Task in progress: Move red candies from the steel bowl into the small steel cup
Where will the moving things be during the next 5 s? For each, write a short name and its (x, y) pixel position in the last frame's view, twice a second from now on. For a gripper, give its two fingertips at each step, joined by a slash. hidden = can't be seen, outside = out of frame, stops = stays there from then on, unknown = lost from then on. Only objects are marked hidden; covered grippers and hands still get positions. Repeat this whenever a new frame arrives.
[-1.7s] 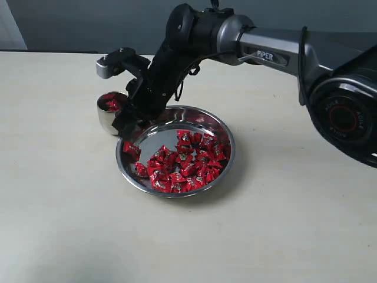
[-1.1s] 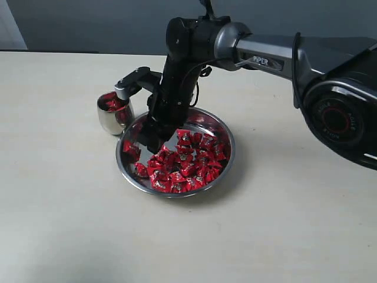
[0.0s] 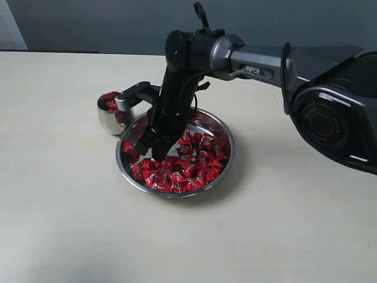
red wrapped candy: (184, 160) (182, 159) (180, 157) (178, 155) (177, 155) (176, 155) (143, 127) (112, 102) (112, 106) stops
red wrapped candy: (167, 162) (164, 161) (161, 159) stops
robot's right gripper: (155, 161)/(155, 161) (158, 148)/(158, 148) (158, 165)/(171, 151) (168, 159)/(175, 151) (165, 162)/(177, 147) (172, 163)/(181, 151) (163, 147)/(168, 141) (114, 88)/(122, 84) (100, 91)/(110, 85) (112, 124)/(120, 117) (149, 154)/(156, 145)

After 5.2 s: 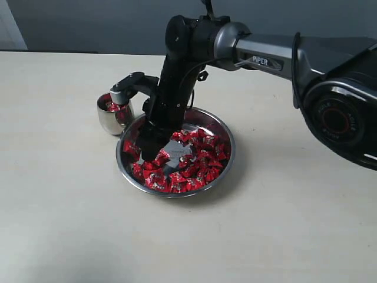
red wrapped candy: (149, 166) (149, 166) hidden hidden (147, 143) (149, 142) (149, 150) (150, 154) (150, 154) (150, 154) hidden
red wrapped candy: (154, 176) (154, 176) (154, 176) (157, 170) (137, 143) (152, 152) (155, 161) (155, 163) stops
robot's right gripper: (143, 162)/(156, 148) (134, 169)/(147, 155) (139, 179)/(151, 165) (146, 169)/(147, 168) (135, 139)/(136, 138) (144, 129)/(146, 127) (147, 138)/(154, 126) (152, 153)/(159, 142) (151, 153)/(159, 142) (153, 159)/(161, 148) (157, 156)/(158, 155)

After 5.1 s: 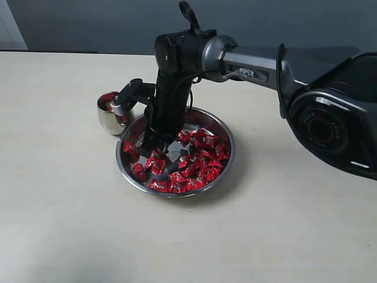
red wrapped candy: (158, 153) (161, 128) (128, 109) (115, 101) (118, 102) stops
robot's right gripper: (159, 155)/(160, 154) (159, 133)/(159, 132) (112, 80)/(112, 80) (105, 94)/(115, 88) (137, 121)/(146, 113) (145, 125)/(156, 122) (148, 130)/(158, 131) (145, 133)/(162, 132) (143, 137)/(158, 138) (147, 137)/(154, 137) (149, 137)/(149, 137)

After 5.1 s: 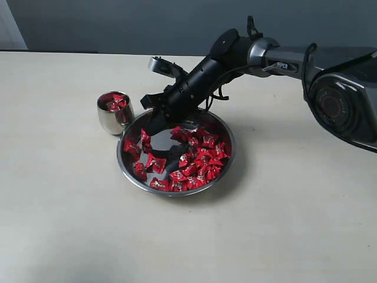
red wrapped candy: (145, 140) (116, 80) (102, 71) (113, 97) (117, 102) (120, 104) stops
robot's right gripper: (146, 133)/(146, 133) (117, 71)/(117, 71) (101, 64)/(101, 64) (110, 90)/(111, 90) (108, 105)/(119, 106) (149, 142)/(158, 138) (145, 153)/(158, 149) (140, 156)/(153, 152) (139, 159)/(152, 154) (141, 157)/(151, 153) (143, 157)/(144, 157)

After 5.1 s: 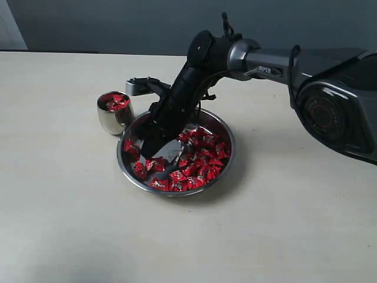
red wrapped candy: (156, 165) (149, 142) (135, 107) (113, 88) (112, 96) (112, 99) stops
robot's right gripper: (143, 157)/(143, 157) (140, 144)/(140, 144) (125, 91)/(125, 91) (102, 79)/(102, 79) (101, 82)/(106, 81) (100, 75)/(109, 72) (122, 115)/(128, 111) (147, 143)/(154, 138) (150, 139)/(157, 135) (168, 142)/(183, 131) (172, 136)/(187, 124)

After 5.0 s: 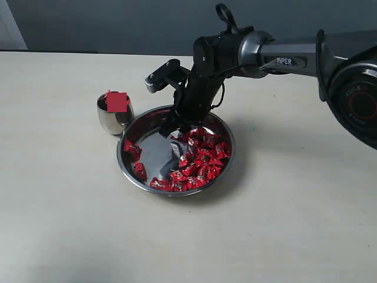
red wrapped candy: (180, 136) (173, 119) (139, 108) (117, 101) stops
robot's right gripper: (172, 136)/(187, 124) (170, 124)/(176, 119) (122, 91)/(130, 88) (110, 97)/(118, 93) (110, 95)/(118, 91) (107, 90)/(121, 83) (175, 60)/(175, 60) (316, 36)/(316, 36) outside outside outside

